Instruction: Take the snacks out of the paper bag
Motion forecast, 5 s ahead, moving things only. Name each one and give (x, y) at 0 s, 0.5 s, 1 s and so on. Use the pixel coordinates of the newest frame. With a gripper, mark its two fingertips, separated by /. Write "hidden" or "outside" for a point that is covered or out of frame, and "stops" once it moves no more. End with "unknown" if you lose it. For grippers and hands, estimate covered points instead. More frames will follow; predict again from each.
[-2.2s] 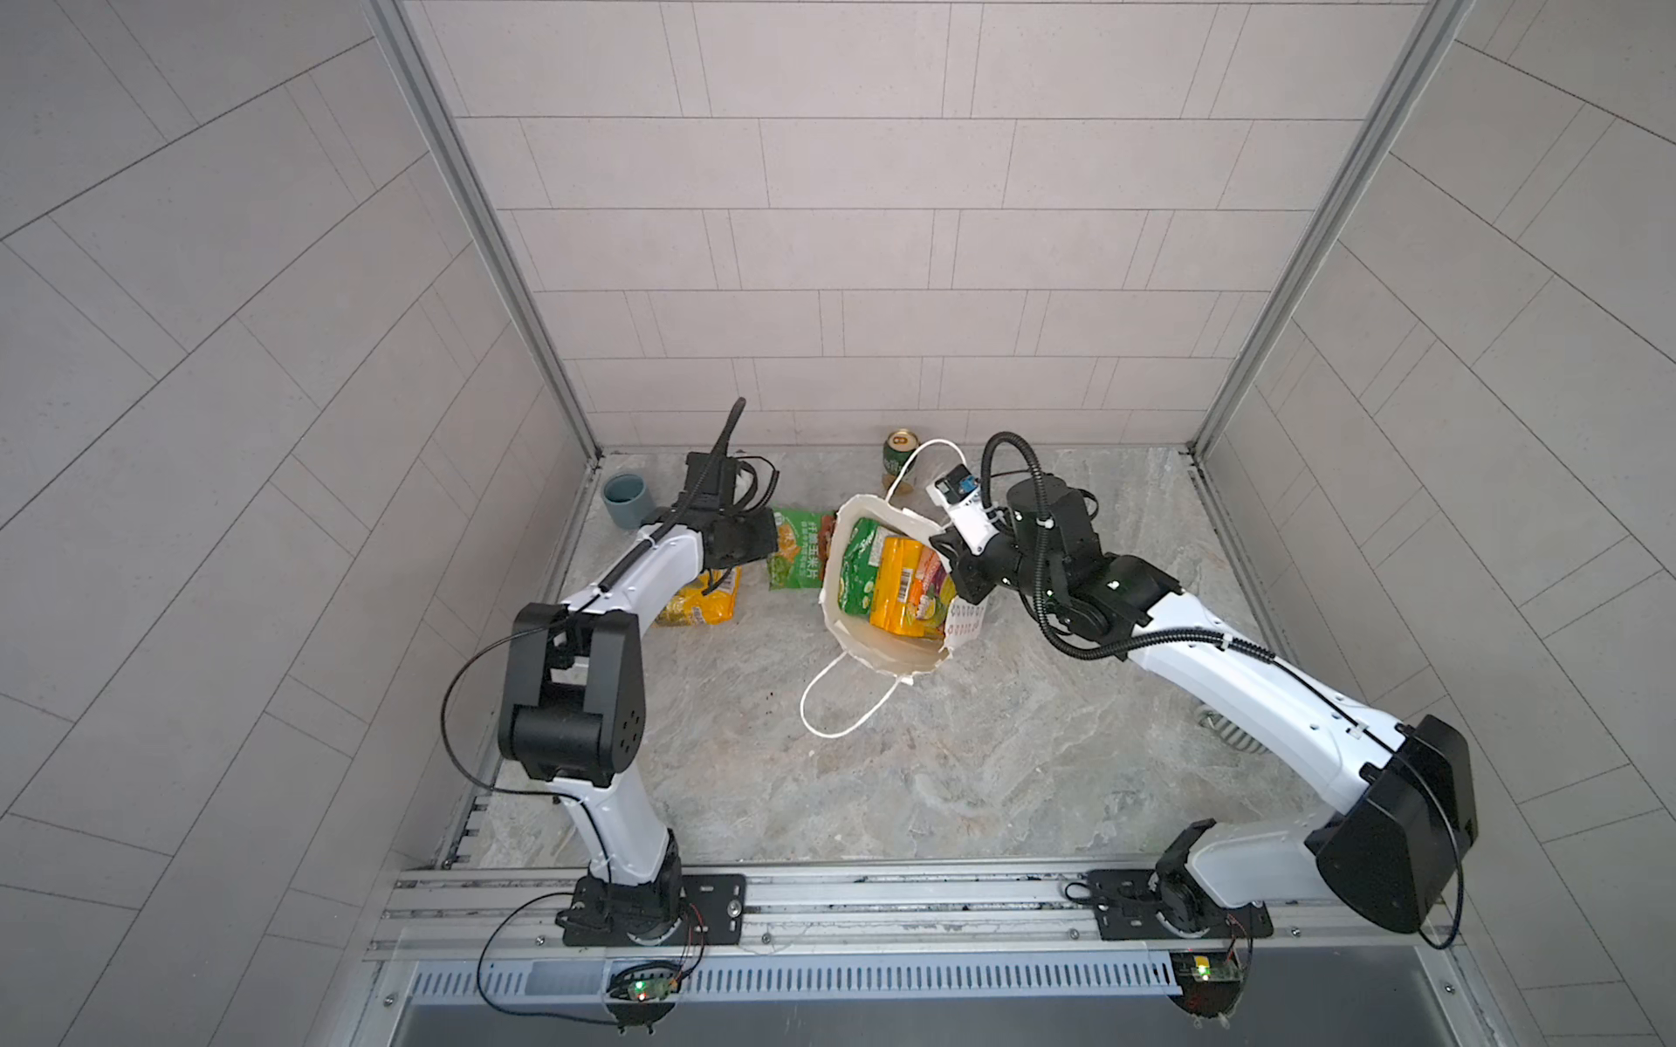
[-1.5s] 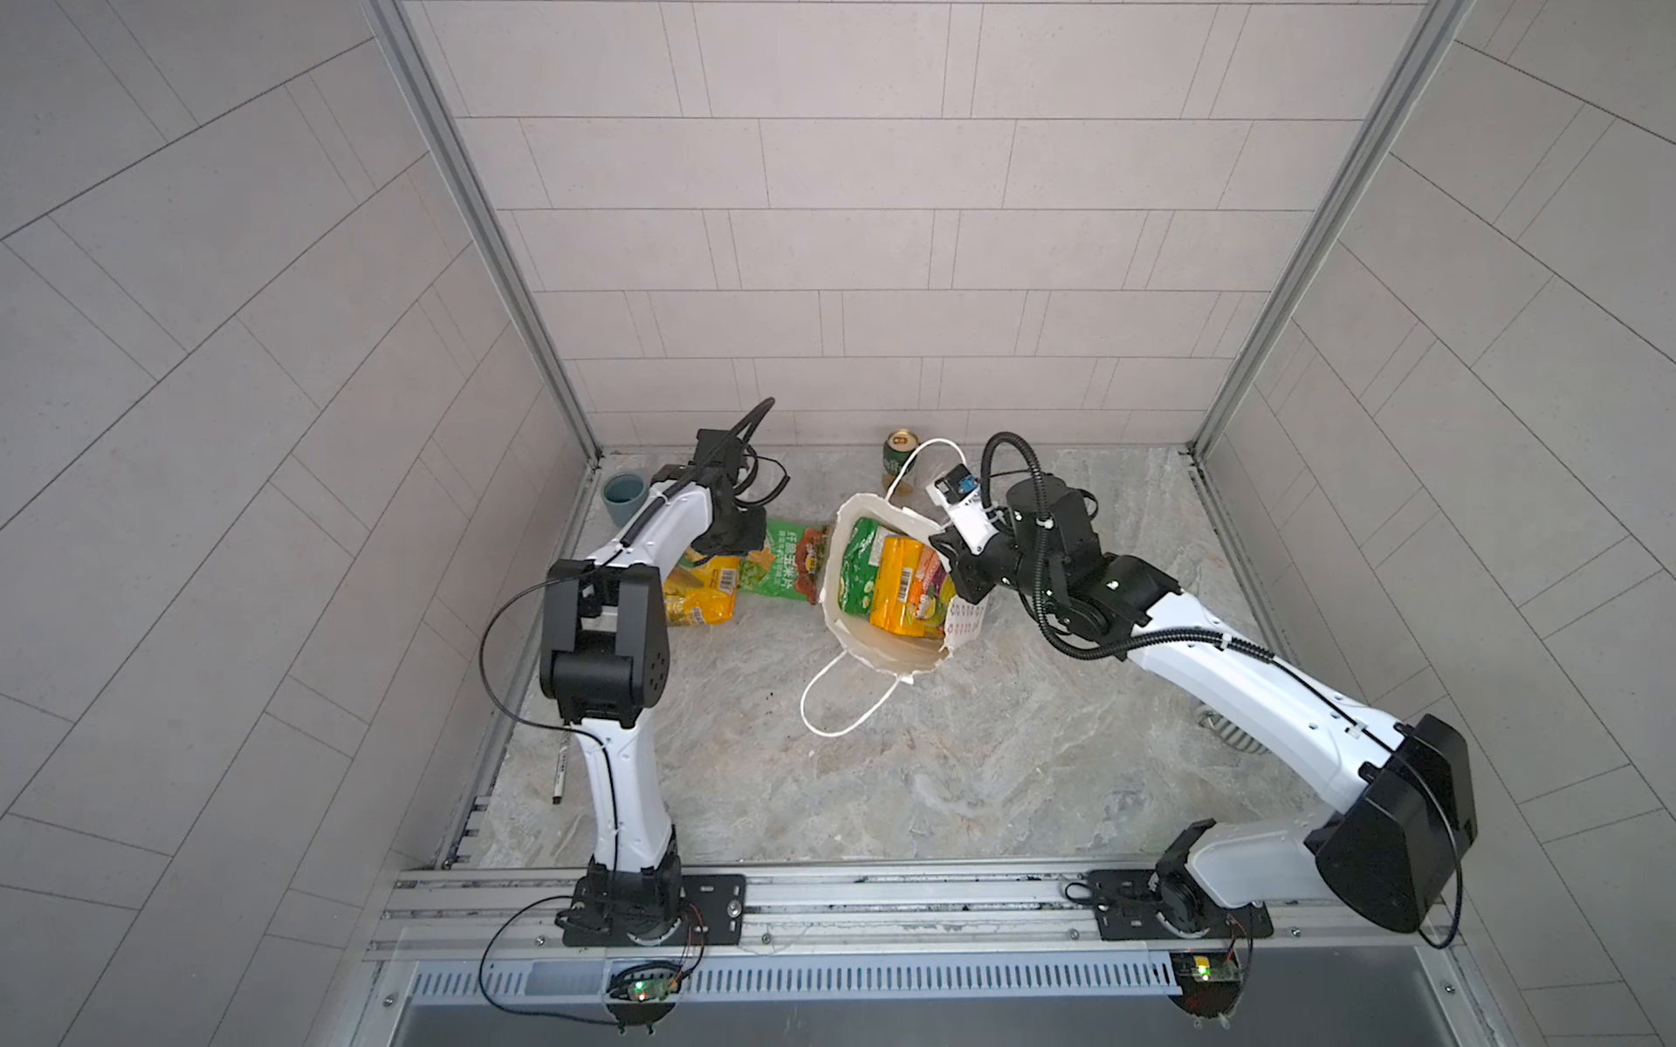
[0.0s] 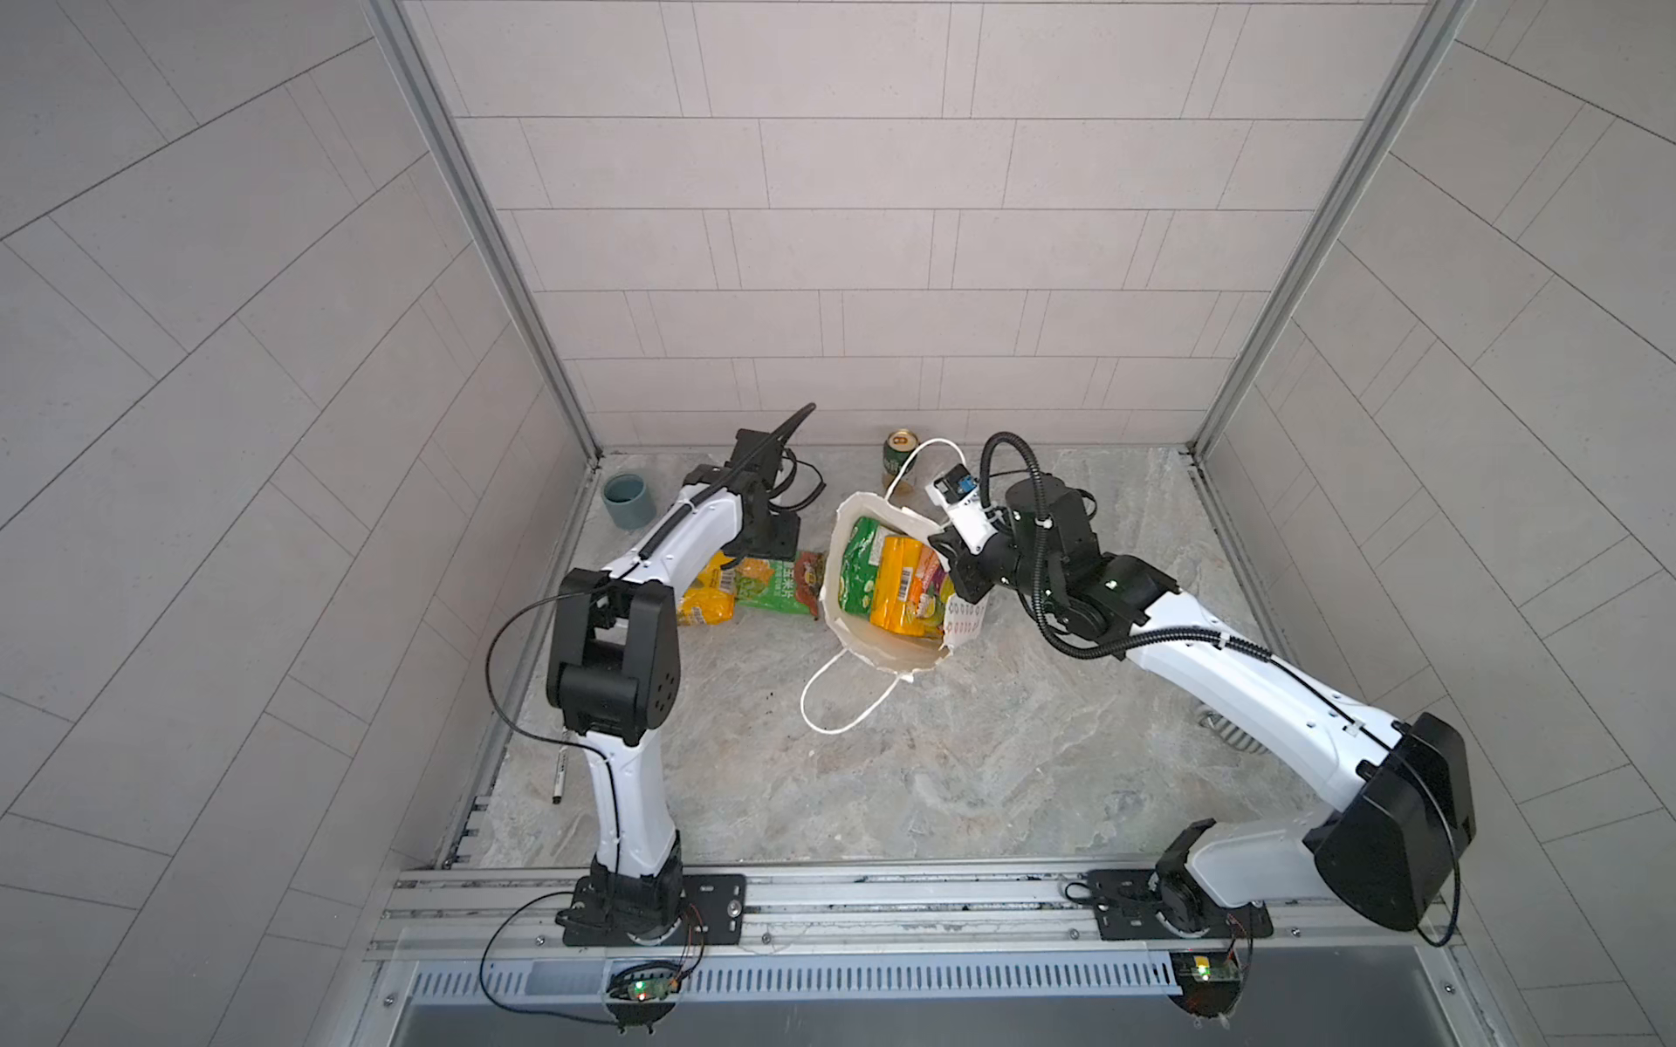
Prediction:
white paper bag: (896, 586) (896, 586) (896, 586) (896, 585) (905, 565) (932, 523) (932, 523) (932, 523) (933, 522) (941, 514) (950, 507)
pink and orange candy packet: (943, 599) (943, 599) (943, 599) (942, 597) (944, 576) (961, 529) (962, 529) (963, 529) (964, 528) (969, 519) (979, 518)
yellow snack packet: (909, 586) (909, 586) (909, 586) (909, 586) (914, 572) (935, 531) (934, 531) (933, 531) (932, 530) (939, 522) (948, 521)
green and white snack packet: (864, 568) (864, 568) (864, 568) (864, 567) (869, 551) (896, 510) (896, 510) (896, 510) (896, 510) (901, 504) (908, 503)
left gripper: (770, 565)/(791, 555) (785, 578)/(806, 568) (788, 587)/(809, 577) (778, 572)/(799, 561) (791, 545)/(808, 521) (817, 529)/(828, 484) (834, 518)/(848, 475) (850, 507)/(868, 465) (852, 506)/(870, 464) (845, 503)/(864, 460) (833, 514)/(852, 467)
right gripper: (940, 547)/(948, 542) (940, 547)/(948, 542) (940, 547)/(948, 542) (940, 547)/(948, 542) (945, 532)/(953, 527) (969, 489)/(977, 484) (974, 479)/(982, 476) (978, 468)/(986, 468) (980, 466)/(988, 466) (987, 452)/(995, 452) (991, 453)/(999, 452)

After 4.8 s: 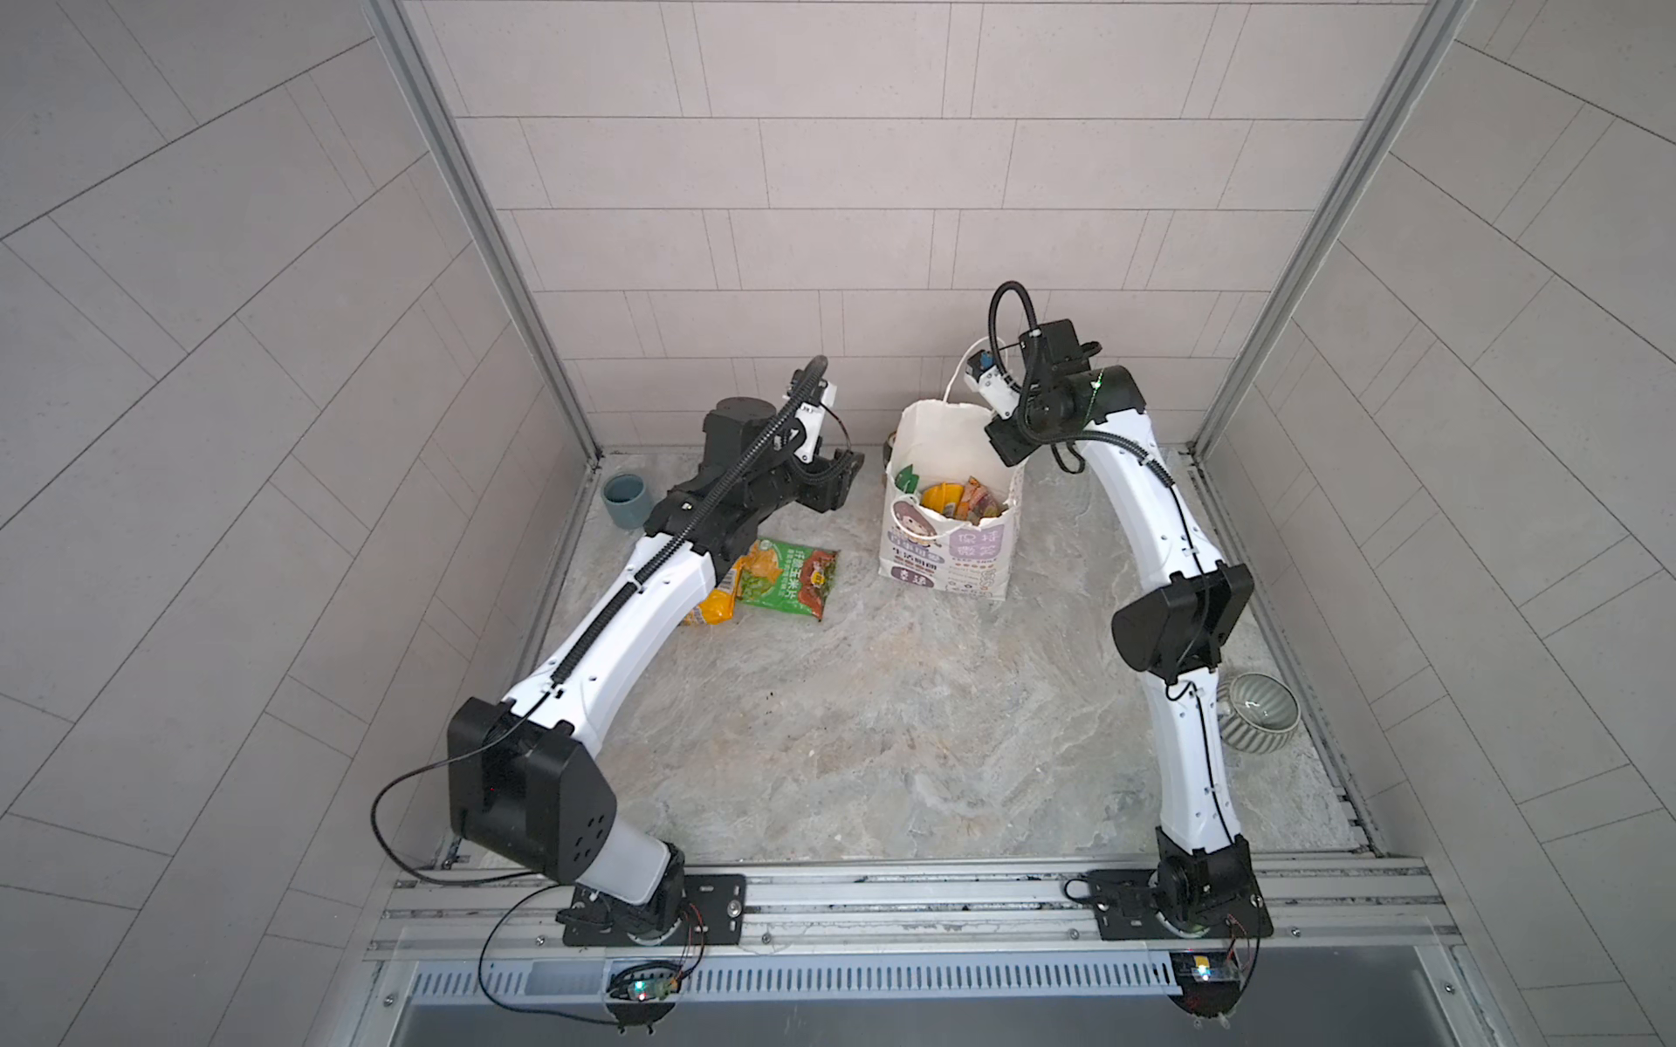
white paper bag: (951, 503) (948, 513) (939, 563) (934, 576) stops
pink and orange candy packet: (977, 508) (982, 534) (980, 568) (972, 579) stops
yellow snack packet: (948, 513) (948, 534) (945, 560) (945, 571) stops
green and white snack packet: (909, 495) (906, 516) (900, 543) (897, 550) stops
left gripper: (841, 503)/(859, 458) (822, 531)/(841, 482) (849, 603)/(870, 557) (905, 619)/(926, 582) (938, 626)/(959, 589) (940, 620)/(959, 586) (948, 626)/(966, 592) (953, 620)/(969, 592) (951, 614)/(964, 591) stops
right gripper: (990, 442)/(998, 442) (993, 469)/(1000, 466) (977, 529)/(985, 524) (968, 544)/(976, 539) stops

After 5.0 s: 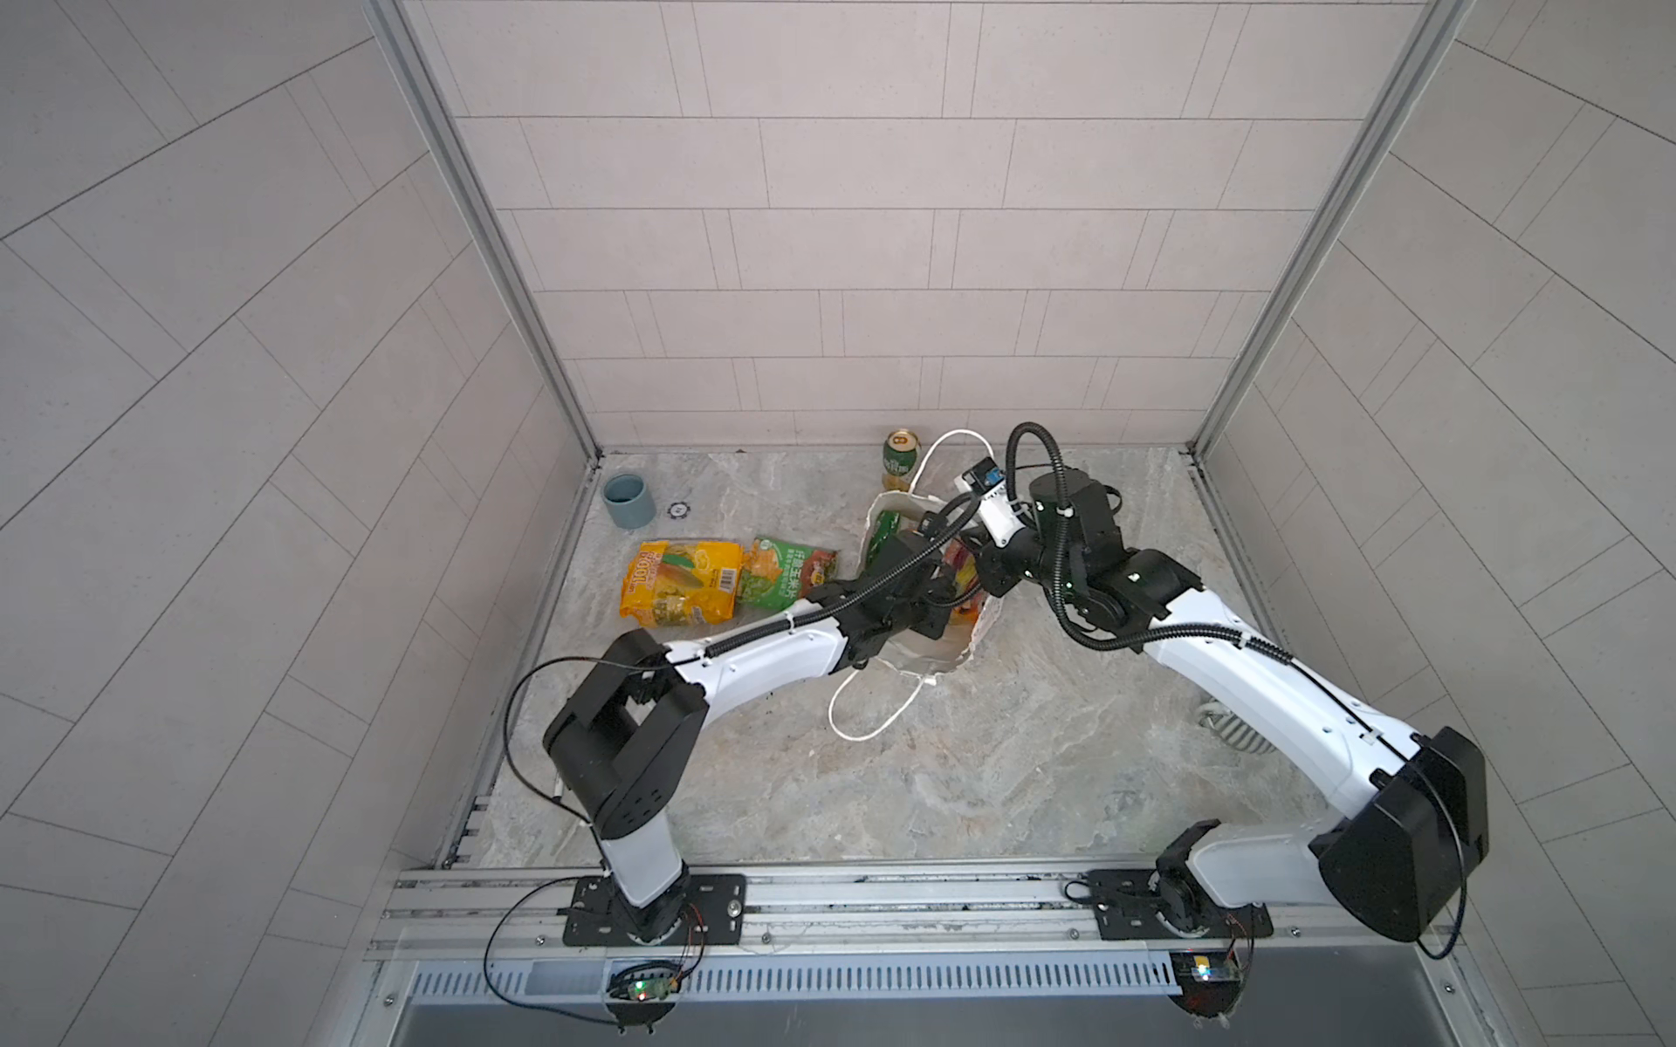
pink and orange candy packet: (961, 586) (953, 578) (932, 568) (883, 560) (828, 558) (780, 547) (717, 578) (656, 612) (633, 627) (643, 637) (649, 649)
left gripper: (945, 602)/(953, 589) (938, 597)/(945, 586) (924, 594)/(932, 584) (867, 589)/(872, 578) (786, 581)/(791, 571) (757, 568)/(759, 558) (714, 595)/(717, 585) (675, 630)/(679, 620) (664, 643)/(669, 632) stops

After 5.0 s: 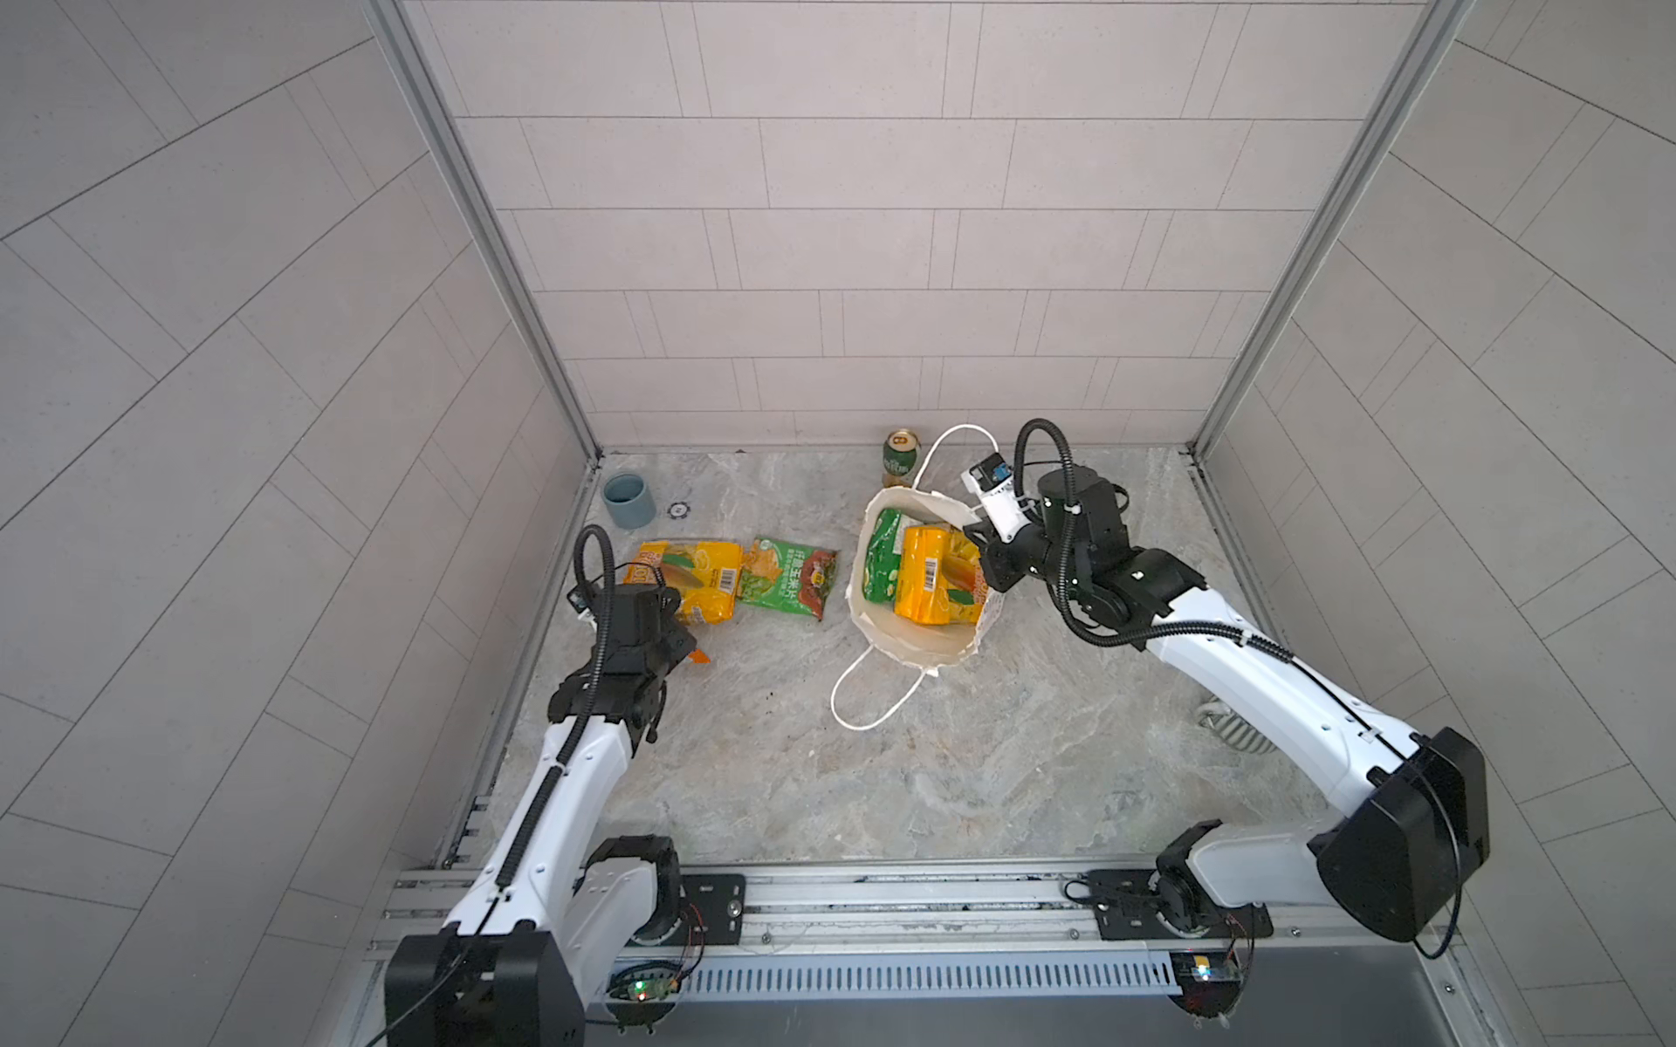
pink and orange candy packet: (649, 649) (657, 660) (676, 675) (681, 686) (681, 688) (681, 688) (681, 688) (681, 681) stops
left gripper: (670, 652)/(678, 639) (678, 660)/(691, 636) (683, 657)/(697, 631) (697, 639)/(712, 615) (694, 675)/(723, 652) (691, 682)/(722, 661) (689, 686)/(720, 665) (678, 701)/(699, 675) (678, 722)/(702, 699) (663, 724)/(685, 699) (657, 721)/(680, 695)

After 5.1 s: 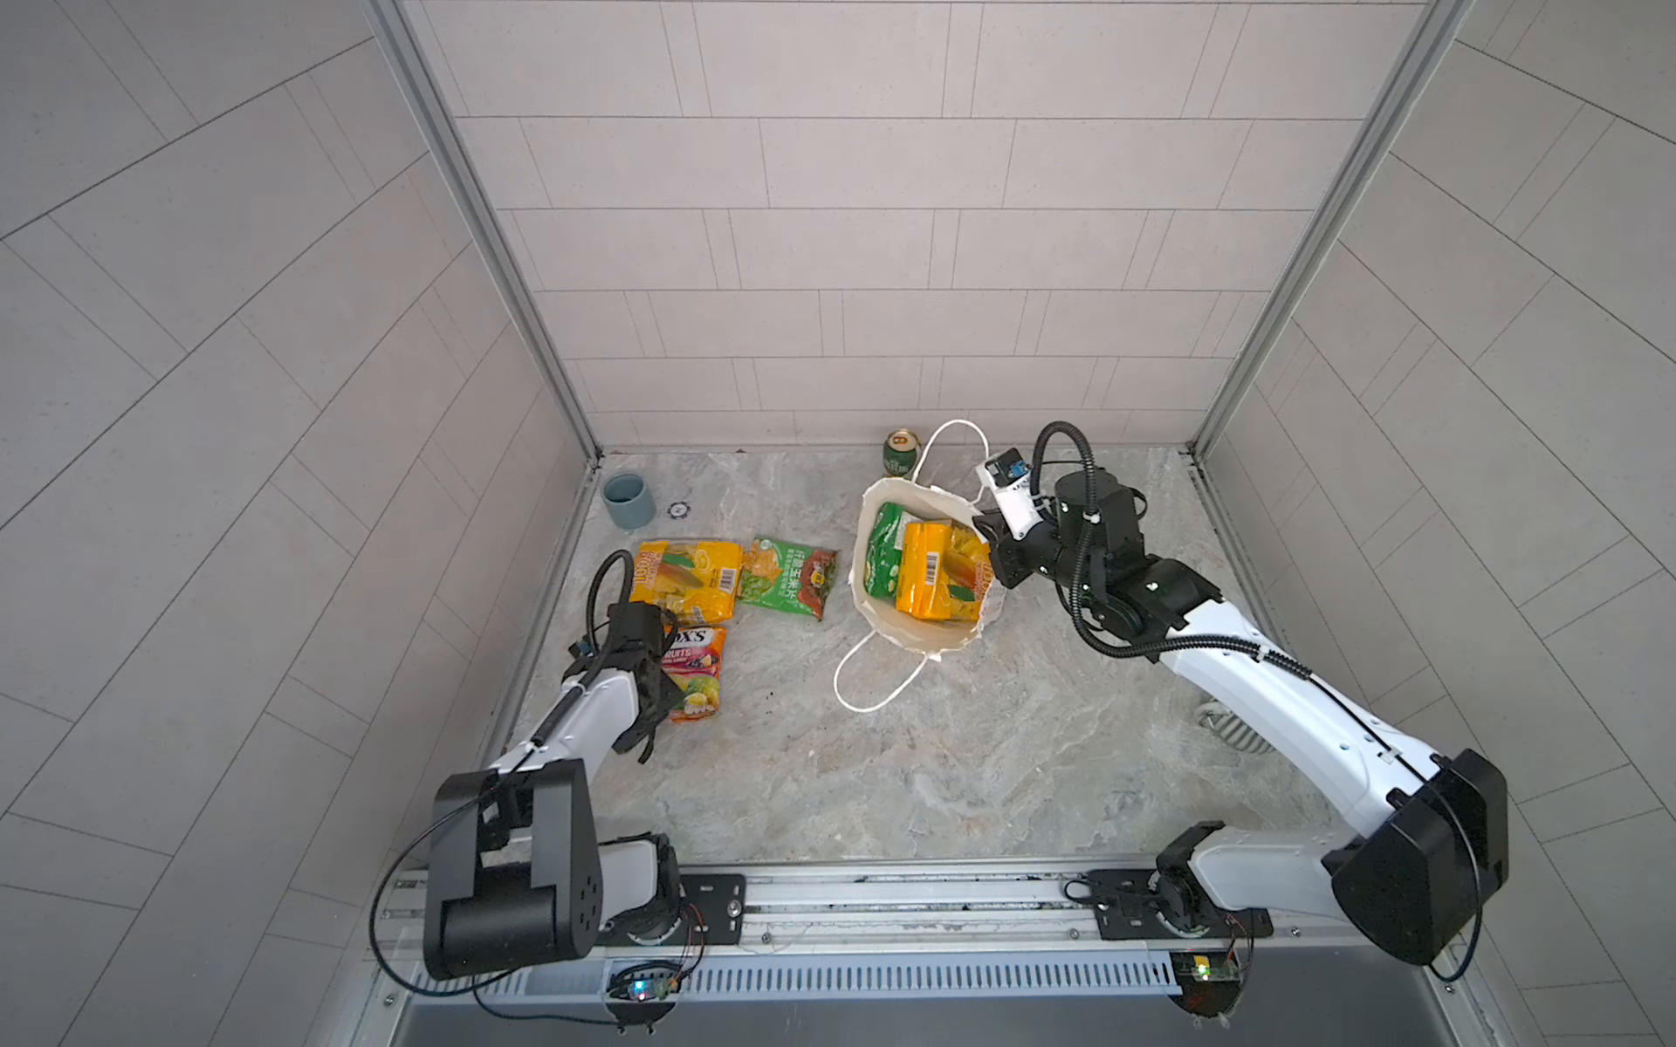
left gripper: (657, 720)/(681, 694) (646, 689)/(666, 663) (721, 615)/(739, 588) (844, 611)/(860, 571) (886, 620)/(907, 576) (900, 619)/(921, 577) (910, 622)/(932, 581) (920, 618)/(943, 577) (931, 608)/(955, 569) (924, 600)/(950, 561) (921, 592)/(947, 555)
right gripper: (977, 526)/(985, 521) (977, 526)/(985, 521) (977, 526)/(985, 521) (979, 525)/(986, 520) (966, 546)/(974, 540) stops

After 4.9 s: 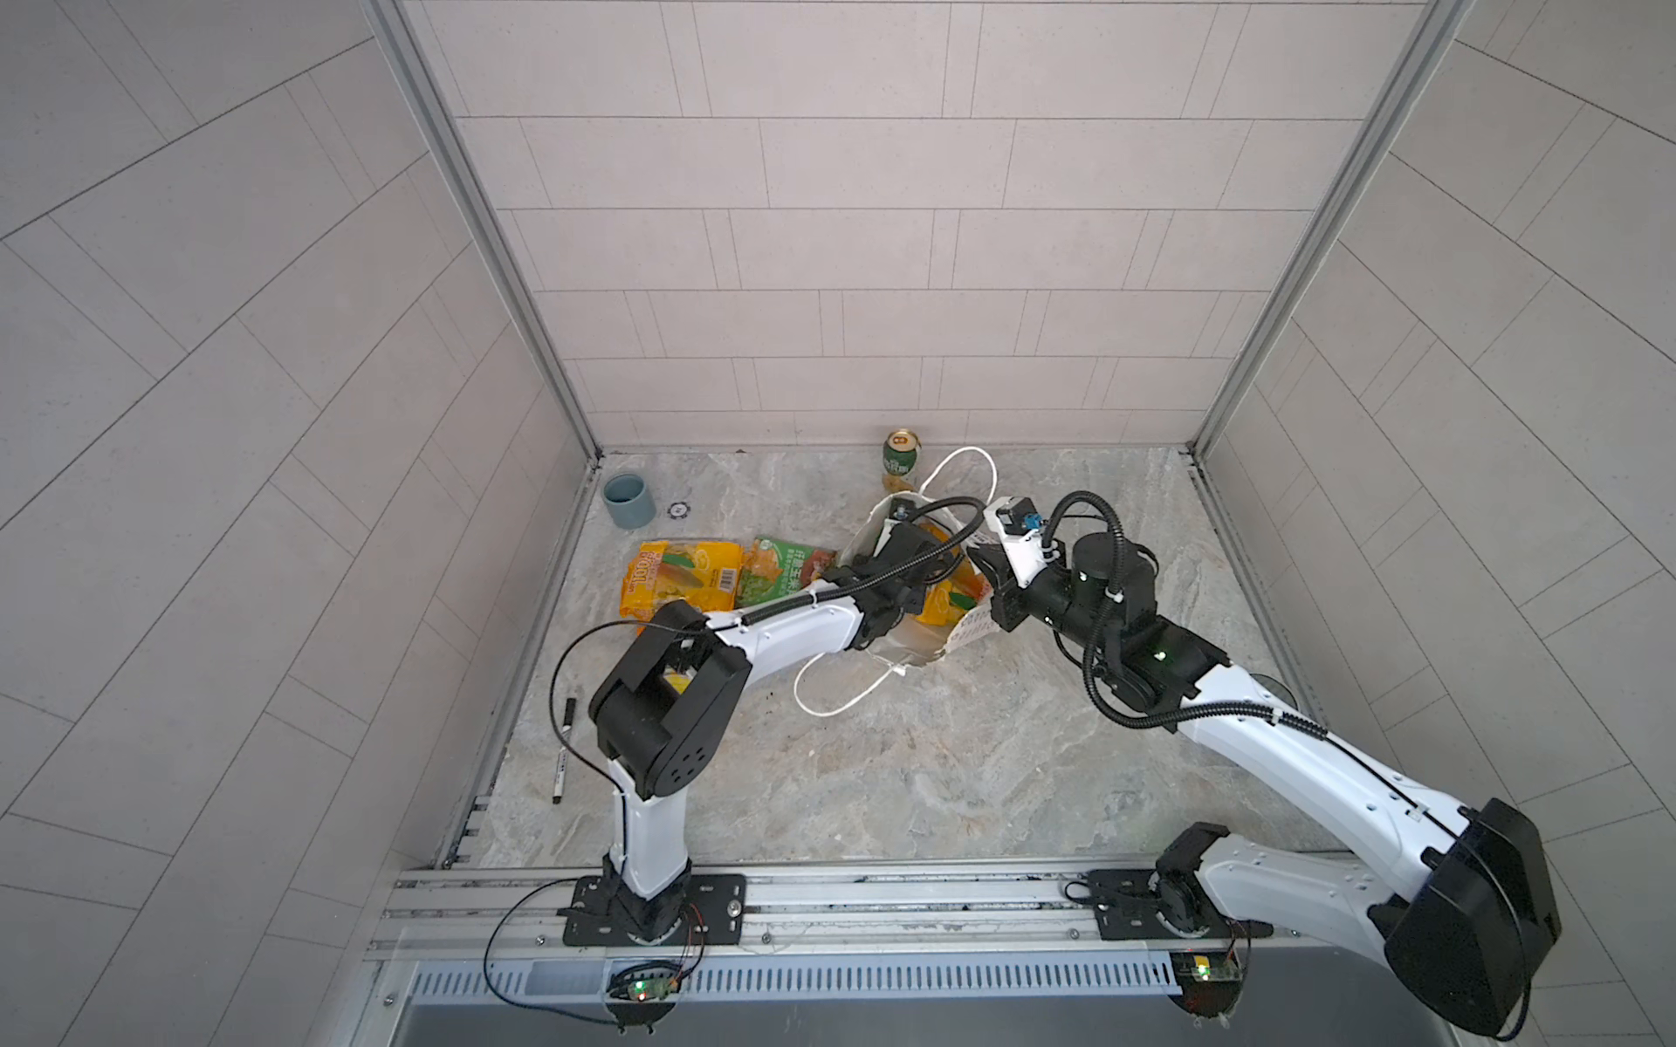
white paper bag: (922, 584) (924, 584) (927, 581) (930, 576) (941, 567) (943, 565) stops
yellow snack packet: (945, 576) (948, 576) (945, 576) (948, 576) (952, 574) (953, 573) (956, 571) (956, 568) (948, 565) (932, 561) (845, 542)
green and white snack packet: (898, 552) hidden hidden hidden hidden hidden hidden (953, 537) stops
left gripper: (922, 592)/(948, 555) (919, 592)/(943, 555) (919, 592)/(940, 555) (938, 594)/(959, 558) (948, 590)/(963, 562) (953, 581)/(961, 568) (956, 581)/(964, 568) (938, 573)/(945, 560) (924, 568)/(932, 555) (904, 559)/(911, 546) (808, 541)/(814, 527)
right gripper: (972, 558)/(979, 552) (974, 558)/(982, 552) (977, 555)/(985, 550) (979, 555)/(987, 550) (982, 555)/(989, 550) (982, 552)/(990, 547) (990, 547)/(998, 542) (993, 544)/(1000, 539) stops

